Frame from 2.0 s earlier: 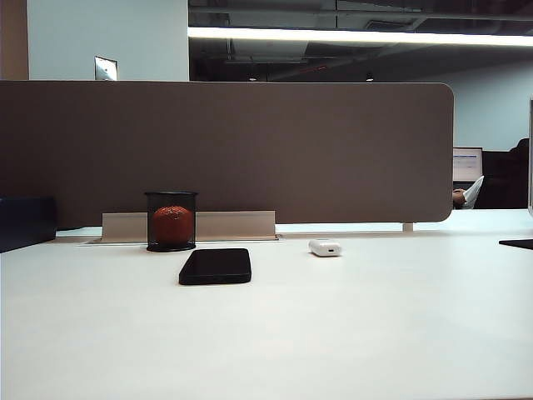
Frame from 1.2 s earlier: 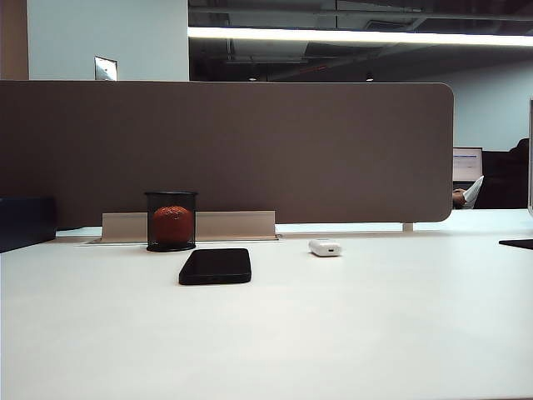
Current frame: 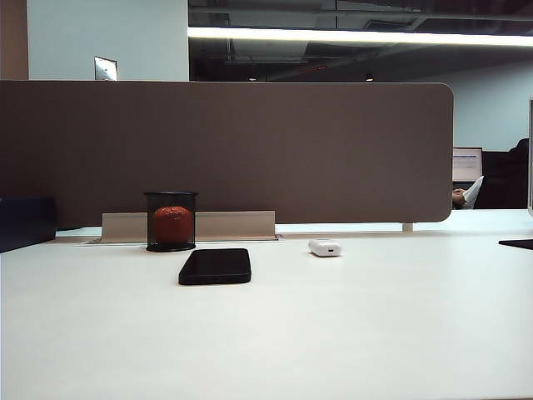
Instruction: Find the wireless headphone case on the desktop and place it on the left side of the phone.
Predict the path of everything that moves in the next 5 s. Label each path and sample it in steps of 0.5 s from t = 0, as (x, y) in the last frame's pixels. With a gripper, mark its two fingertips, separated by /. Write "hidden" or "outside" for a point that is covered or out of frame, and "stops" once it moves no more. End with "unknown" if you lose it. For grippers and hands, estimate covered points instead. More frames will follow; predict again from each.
robot's right gripper: outside outside outside outside outside outside outside/(369, 4) (320, 91)/(347, 100) (306, 147)/(357, 155) (305, 219)/(355, 221) (299, 238)/(347, 240)

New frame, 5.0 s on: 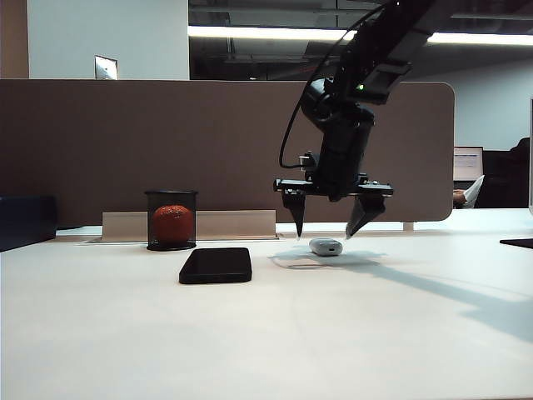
white wireless headphone case: (325, 248) (325, 248) (325, 248) (327, 247) (333, 181) (319, 124) (246, 113) (169, 132) (142, 182) (142, 249) (145, 259)
robot's right gripper: (299, 237)/(348, 239) (300, 253)/(348, 253) (312, 253)/(337, 253) (315, 252)/(338, 251) (318, 191)/(340, 192) (305, 126)/(329, 128) (231, 111)/(258, 115) (150, 116)/(181, 125) (121, 180)/(152, 189) (126, 249)/(155, 255) (129, 261)/(157, 267)

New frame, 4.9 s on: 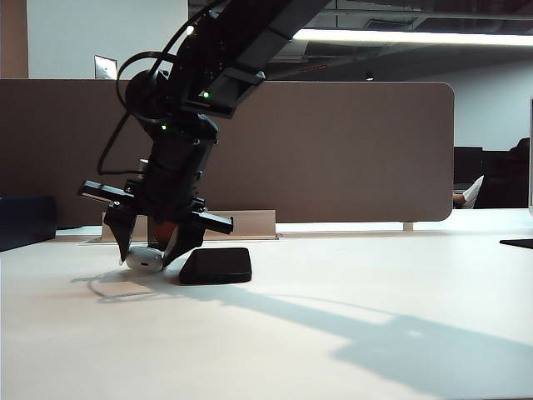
white wireless headphone case: (144, 259) (147, 258) (150, 258) (157, 261) stops
robot's right gripper: (128, 261)/(157, 267) (131, 261)/(159, 267) (130, 259)/(164, 267) (125, 243)/(171, 254) (129, 210)/(174, 224) (200, 144)/(232, 152) (316, 39)/(317, 39) outside outside outside outside

